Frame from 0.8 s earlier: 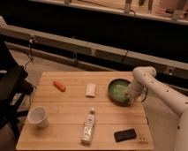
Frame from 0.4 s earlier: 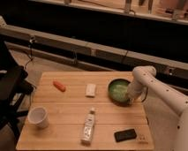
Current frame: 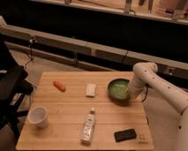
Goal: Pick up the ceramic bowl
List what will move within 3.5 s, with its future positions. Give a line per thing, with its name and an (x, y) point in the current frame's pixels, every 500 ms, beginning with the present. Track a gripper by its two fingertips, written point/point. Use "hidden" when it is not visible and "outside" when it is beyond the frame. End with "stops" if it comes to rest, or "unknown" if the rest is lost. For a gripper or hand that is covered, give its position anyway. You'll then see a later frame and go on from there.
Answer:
green ceramic bowl: (120, 90) (120, 90) (119, 89) (119, 88) (119, 88) (119, 87) (119, 86) (119, 85)
robot's right gripper: (130, 100)/(129, 99) (130, 98)/(129, 97) (130, 96)/(129, 96) (130, 95)/(129, 94) (130, 93)/(129, 92) (130, 92)/(129, 91) stops

